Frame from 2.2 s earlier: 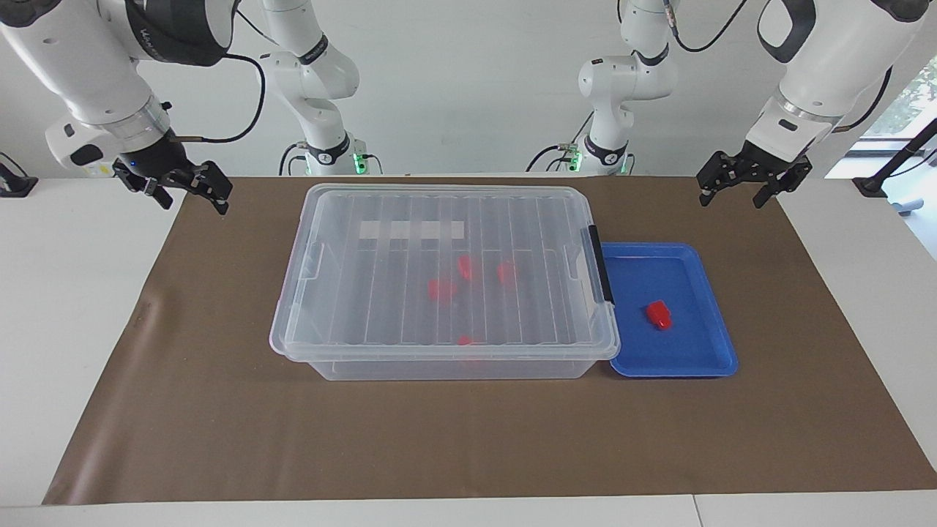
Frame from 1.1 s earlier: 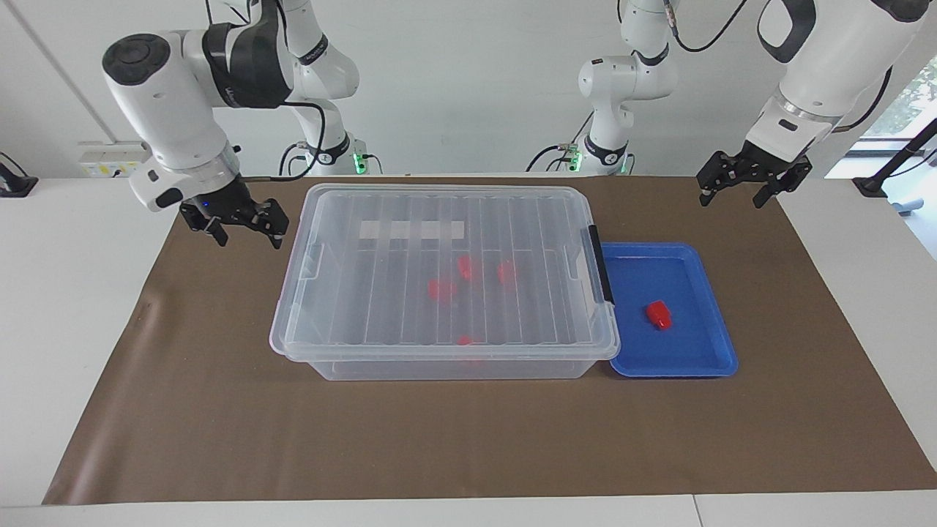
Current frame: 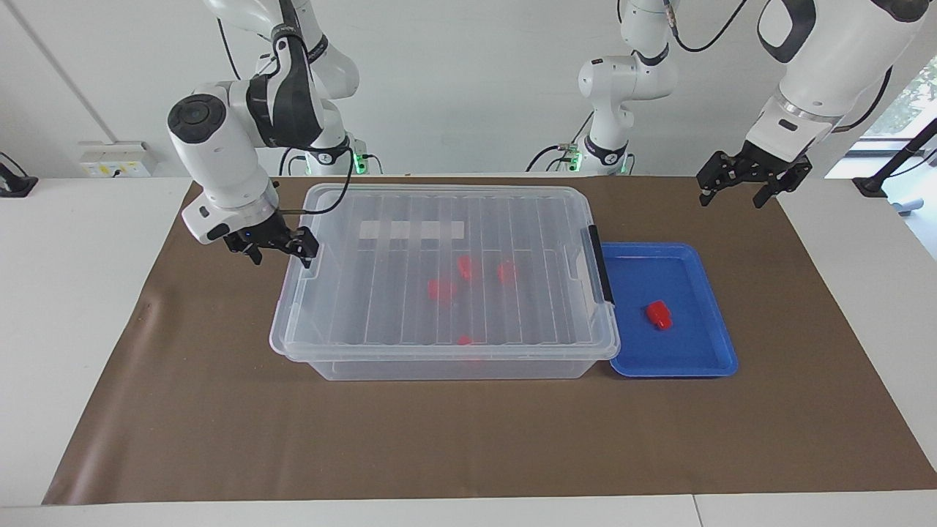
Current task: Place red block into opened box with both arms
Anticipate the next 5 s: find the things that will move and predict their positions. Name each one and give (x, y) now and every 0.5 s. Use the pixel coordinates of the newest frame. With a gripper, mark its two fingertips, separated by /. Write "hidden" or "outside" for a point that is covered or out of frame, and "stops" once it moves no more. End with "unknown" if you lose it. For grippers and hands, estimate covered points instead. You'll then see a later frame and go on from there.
clear plastic lid: (447, 266) (441, 266) (421, 266) (394, 266) (362, 265) (340, 264) (330, 263) stops
red block: (659, 315) (659, 315) (659, 315) (659, 315) (659, 315) (659, 315) (659, 315) (659, 315) (661, 315) (680, 313) (682, 285)
robot's left gripper: (709, 200)/(759, 201) (709, 200)/(759, 201) (709, 200)/(759, 201) (708, 200)/(758, 201) (696, 229)/(744, 229) (667, 274)/(709, 274) (654, 316)/(689, 307) (641, 319)/(673, 308) (650, 313)/(662, 309) (669, 312)/(682, 308) (675, 281)/(690, 279)
robot's right gripper: (260, 261)/(306, 265) (255, 265)/(300, 268) (235, 267)/(280, 268) (204, 268)/(251, 267) (173, 268)/(221, 265) (149, 266)/(198, 261) (138, 264)/(187, 258) (133, 263)/(183, 257) (137, 263)/(189, 256) (169, 241)/(221, 236) (185, 218)/(238, 217)

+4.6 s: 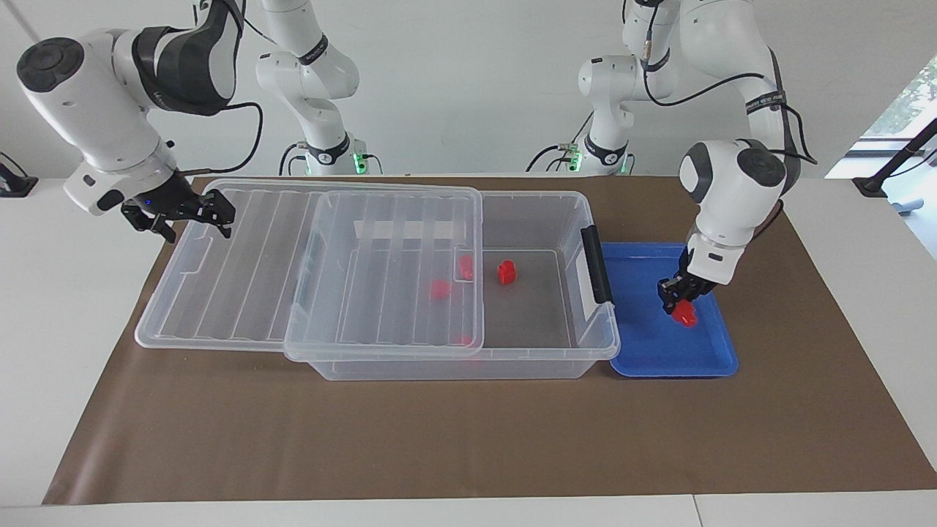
red block: (684, 312) (680, 282) (578, 265) (543, 298) (534, 313) (529, 323) stops
robot's left gripper: (672, 310)/(685, 306) (667, 279)/(683, 277) (567, 262)/(584, 263) (535, 295)/(551, 297) (522, 312)/(537, 313) (522, 320)/(536, 321) (514, 317)/(550, 317) (531, 279)/(573, 279) (583, 271)/(627, 267) (645, 250)/(692, 248) (679, 228)/(728, 226)
robot's right gripper: (174, 238)/(226, 234) (184, 218)/(237, 217) (182, 217)/(235, 217) (182, 217)/(235, 217) (182, 217)/(234, 216) (181, 217)/(233, 217) (179, 221)/(227, 221) (182, 226)/(186, 226) (148, 233)/(149, 233) (141, 251)/(141, 251) (158, 264)/(158, 264)

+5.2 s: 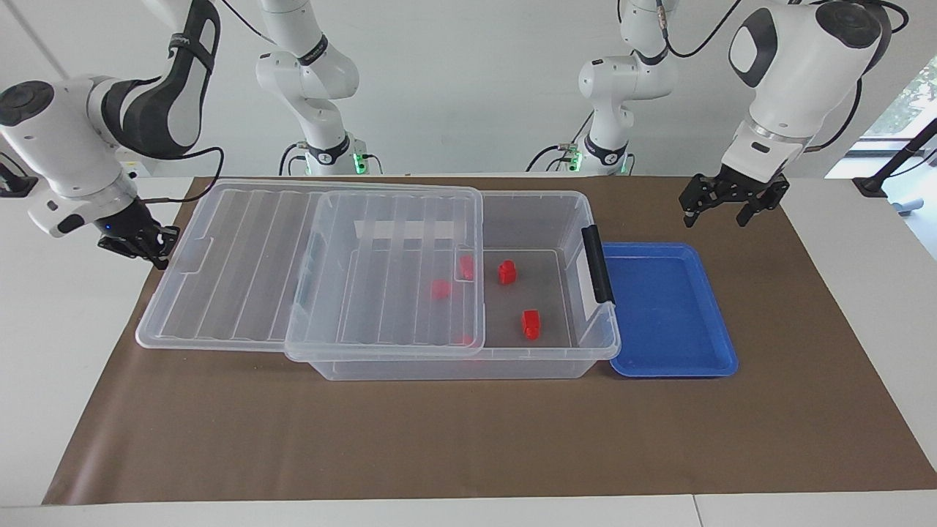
clear plastic lid: (324, 263) (331, 264) (351, 265) (374, 266) (394, 266) (415, 266) (429, 266) (438, 266) stops
robot's left gripper: (693, 222)/(742, 220) (698, 211)/(747, 209) (703, 211)/(751, 209) stops
robot's right gripper: (162, 265)/(162, 265) (173, 268)/(173, 268) (191, 272)/(191, 272) (216, 275)/(216, 275) (234, 276)/(235, 276) (255, 277)/(255, 277) (268, 276)/(269, 276) (277, 275)/(278, 275) (279, 275)/(279, 275) (275, 269)/(276, 269) (218, 225)/(232, 227)

